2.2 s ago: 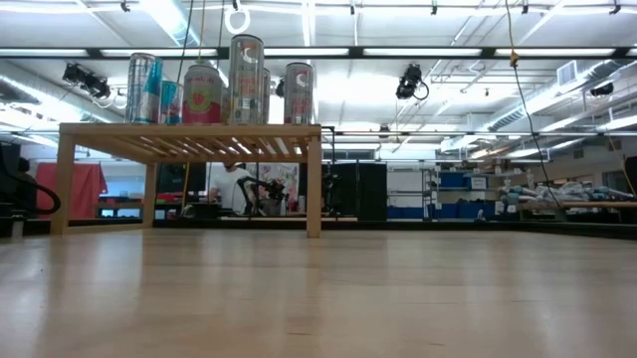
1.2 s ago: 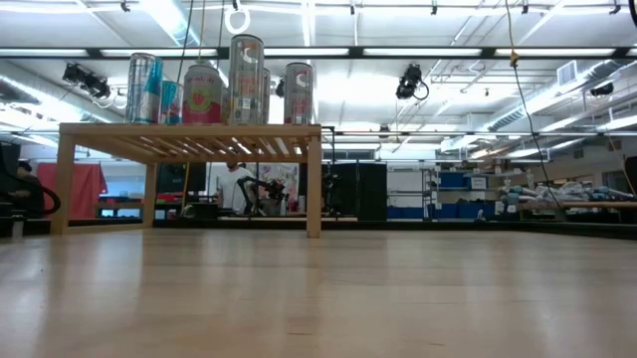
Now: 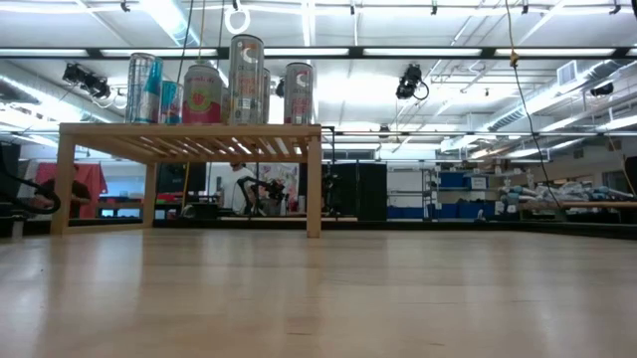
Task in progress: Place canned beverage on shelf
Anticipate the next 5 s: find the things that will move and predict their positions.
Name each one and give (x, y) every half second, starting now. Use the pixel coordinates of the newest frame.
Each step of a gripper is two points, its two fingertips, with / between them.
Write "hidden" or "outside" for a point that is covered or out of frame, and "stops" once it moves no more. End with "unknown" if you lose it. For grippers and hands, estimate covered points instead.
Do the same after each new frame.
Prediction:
tall silver Celsius peach can: hidden hidden hidden hidden hidden hidden (339, 41) (317, 57) (313, 63) (309, 71) (305, 78)
robot's right gripper: outside outside outside outside outside outside/(419, 23) (348, 4)/(349, 26) (313, 29)/(317, 45) (315, 39)/(316, 54) (311, 55)/(310, 68) (309, 59)/(308, 71)

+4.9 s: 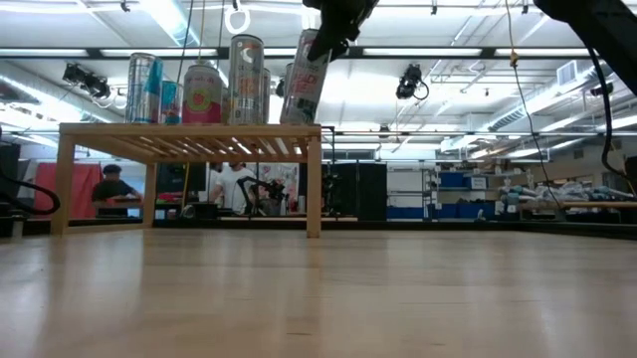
robot's right gripper: (309, 59)/(307, 71) (307, 59)/(306, 72) (304, 62)/(305, 72) (310, 64)/(313, 71) (309, 43)/(316, 56) (309, 44)/(319, 57) (321, 44)/(330, 58) (321, 37)/(328, 51) (322, 32)/(328, 47) (317, 28)/(323, 43) (302, 16)/(312, 35)

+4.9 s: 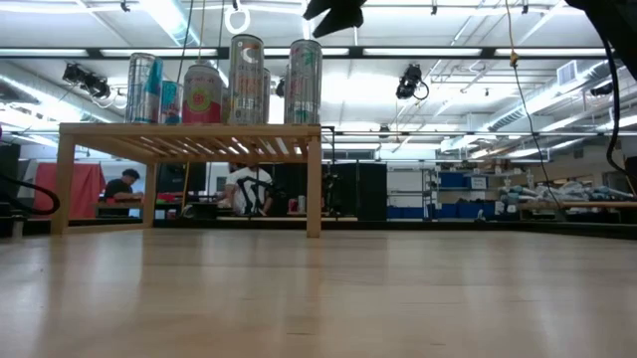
robot's right gripper: (305, 17)/(314, 36) (296, 30)/(317, 48) (295, 33)/(319, 51) (298, 40)/(321, 56) (293, 38)/(316, 54) (294, 39)/(317, 55) (294, 42)/(317, 58) (295, 49)/(317, 66) (296, 49)/(312, 62) (294, 45)/(307, 59) (294, 38)/(301, 55)

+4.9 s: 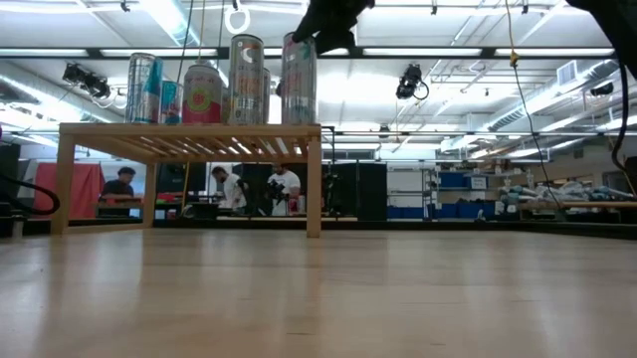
robot's right gripper: (295, 41)/(302, 57) (296, 35)/(298, 52) (296, 35)/(298, 51) (295, 35)/(297, 51) (293, 39)/(295, 56) (292, 41)/(295, 59) (297, 22)/(299, 42) outside outside outside/(394, 3) (410, 43)/(408, 70)

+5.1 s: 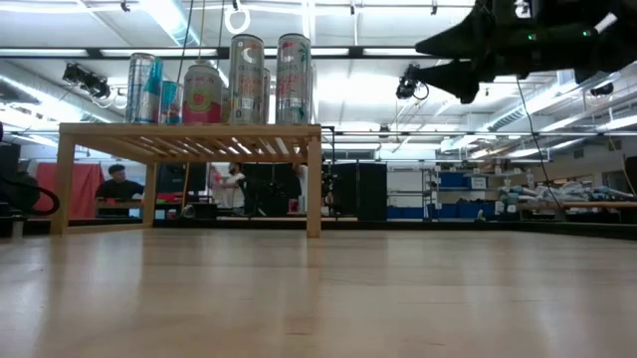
robot's left gripper: outside outside outside outside outside (157, 0)/outside outside (147, 0)/outside (141, 11)/(158, 5) (148, 33)/(167, 26) (135, 59)/(155, 53)
robot's right gripper: (414, 48)/(410, 75) (430, 73)/(425, 98) (443, 84)/(436, 107) (448, 100)/(440, 121) stops

